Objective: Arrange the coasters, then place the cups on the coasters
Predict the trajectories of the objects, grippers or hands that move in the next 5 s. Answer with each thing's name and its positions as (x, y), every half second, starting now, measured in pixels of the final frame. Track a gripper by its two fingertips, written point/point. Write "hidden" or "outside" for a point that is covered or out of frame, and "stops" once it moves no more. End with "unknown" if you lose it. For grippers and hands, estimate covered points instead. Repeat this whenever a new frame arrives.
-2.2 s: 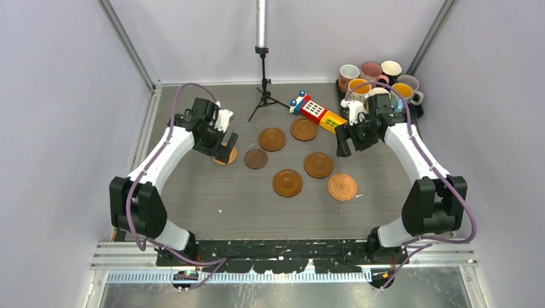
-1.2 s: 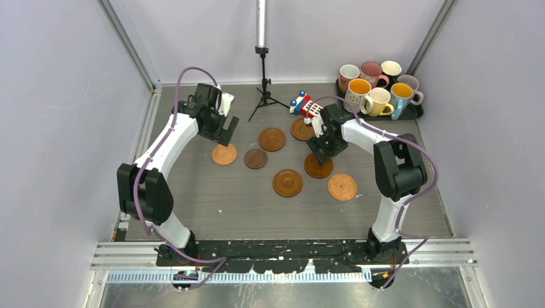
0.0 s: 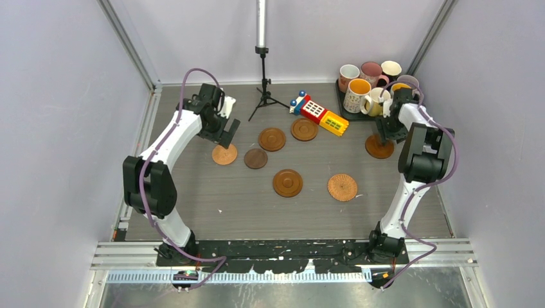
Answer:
brown wooden coaster: (304, 129) (304, 129) (304, 129) (304, 129) (304, 129) (308, 135) (326, 145) (340, 149) (345, 148) stops
robot's left gripper: (204, 137)/(227, 146) (205, 138)/(227, 147) (207, 139)/(229, 148) (199, 139)/(222, 147) (194, 142)/(218, 148) (194, 142)/(217, 149) (196, 141)/(218, 149) (198, 141)/(220, 149) (198, 141)/(220, 149) (189, 144)/(213, 146) (186, 149)/(210, 154)
robot's right gripper: (384, 145)/(396, 143) (386, 140)/(400, 138) (341, 115)/(353, 110) (299, 123)/(308, 117) (302, 128)/(309, 124) (307, 133)/(313, 130) (327, 150)/(333, 146) (348, 149)/(355, 146) (346, 149)/(353, 146) (301, 128)/(311, 122) (277, 138)/(289, 131)

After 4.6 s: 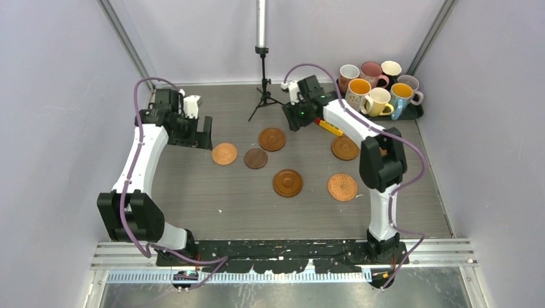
brown wooden coaster: (272, 140) (272, 140) (272, 140) (286, 146) (300, 149) stops
brown wooden coaster: (288, 183) (288, 183) (288, 183) (288, 183) (288, 183) (288, 183) (288, 183) (288, 183) (284, 180) (266, 164) (250, 155)
small dark walnut coaster: (255, 158) (255, 158) (255, 158) (255, 158) (255, 158) (255, 158) (255, 158) (255, 158) (253, 157) (239, 151) (225, 147)
light orange coaster: (224, 154) (224, 154) (224, 154) (224, 154) (224, 154) (224, 154) (224, 154) hidden hidden hidden (202, 153)
robot's left gripper: (188, 145)/(212, 147) (186, 150)/(210, 155) (189, 149)/(211, 156) (199, 149)/(219, 158) (221, 153)/(239, 166) (252, 155)/(266, 171) (277, 160)/(287, 178) (283, 162)/(291, 178) (281, 164)/(287, 180) (273, 156)/(277, 165) (237, 144)/(242, 150)
robot's right gripper: (292, 129)/(302, 122) (276, 138)/(287, 131) (273, 138)/(283, 132) (289, 145)/(297, 141) (308, 148)/(316, 144) (302, 141)/(315, 135) (322, 129)/(336, 125) (327, 132)/(341, 129) stops

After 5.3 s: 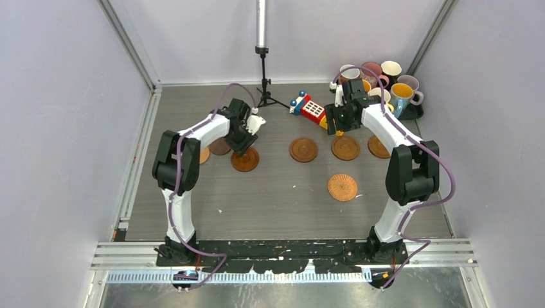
brown wooden coaster: (244, 159) (254, 155) stops
woven rattan coaster: (342, 187) (342, 187) (342, 187) (342, 187) (342, 187) (344, 188) (353, 191) (365, 192) (369, 188) stops
robot's left gripper: (237, 149)/(243, 155) (246, 145)/(251, 150) (248, 142)/(254, 148) (236, 129)/(251, 139) (219, 138)/(237, 148) (219, 138)/(237, 148) (221, 138)/(239, 148) (221, 138)/(239, 149) (215, 140)/(234, 152) (203, 130)/(218, 140) (208, 136)/(220, 145)
robot's right gripper: (330, 133)/(344, 131) (330, 134)/(344, 132) (329, 135)/(343, 132) (328, 141)/(341, 136) (338, 181)/(348, 175) (344, 190)/(352, 183) (362, 193)/(370, 187) (375, 191)/(383, 187) (377, 185)/(386, 181) (376, 176)/(385, 172) (369, 185)/(378, 181)

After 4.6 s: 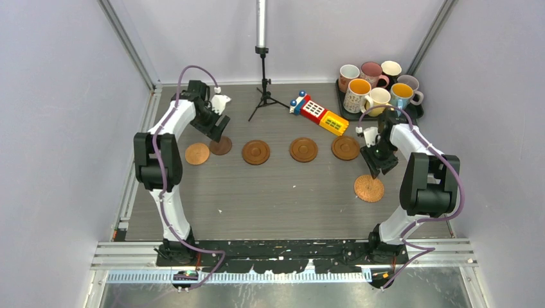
small dark walnut coaster: (221, 145) (221, 145) (221, 146) (223, 164) (239, 181) (269, 187) (297, 186) (318, 184) (325, 183) stops
robot's left gripper: (205, 131)/(219, 140) (208, 136)/(220, 145) (213, 139)/(221, 146) (212, 156)/(216, 161) (233, 175)/(235, 180) (273, 176)/(275, 181) (308, 174)/(310, 179) (330, 174)/(332, 179) (332, 171)/(336, 180) (321, 151)/(330, 167) (214, 137)/(226, 144)

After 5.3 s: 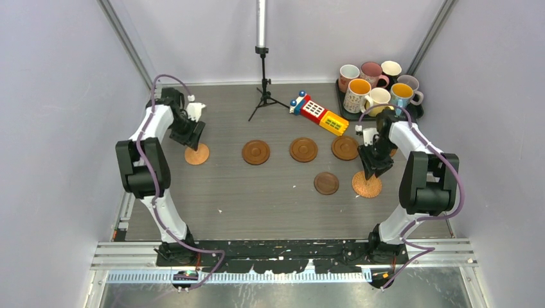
light orange coaster: (197, 153) (197, 153) (212, 175) (252, 192) (282, 189) (288, 189) stops
robot's left gripper: (186, 144)/(197, 149) (189, 151)/(197, 155) (197, 171)/(203, 177) (252, 182)/(256, 189) (281, 178)/(285, 187) (285, 180)/(289, 189) (285, 179)/(289, 188) (287, 163)/(295, 177) (256, 134)/(270, 149) (245, 139)/(260, 152) (245, 140)/(260, 152)
robot's right gripper: (367, 179)/(375, 176) (369, 185)/(377, 183) (370, 185)/(377, 183) (370, 185)/(377, 183) (372, 183)/(379, 181) (372, 182)/(379, 180) (372, 178)/(379, 175) (362, 172)/(369, 170) (333, 169)/(339, 165) (323, 166)/(327, 163) (324, 172)/(328, 168)

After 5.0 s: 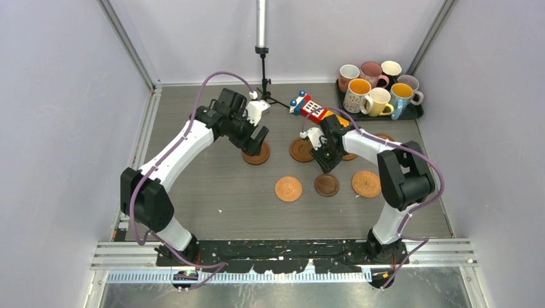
robot's left gripper: (245, 140)/(259, 152) (234, 136)/(252, 148) (217, 121)/(239, 131) (211, 121)/(234, 130) (202, 120)/(225, 126) (202, 120)/(225, 126) (201, 119)/(225, 125) (202, 118)/(225, 124) stops
robot's right gripper: (324, 172)/(328, 168) (324, 158)/(330, 153) (348, 113)/(366, 110) (357, 102)/(376, 102) (359, 112)/(376, 111) (359, 111)/(375, 108) (359, 108)/(368, 106) (358, 106)/(366, 103) (357, 110)/(363, 108) stops

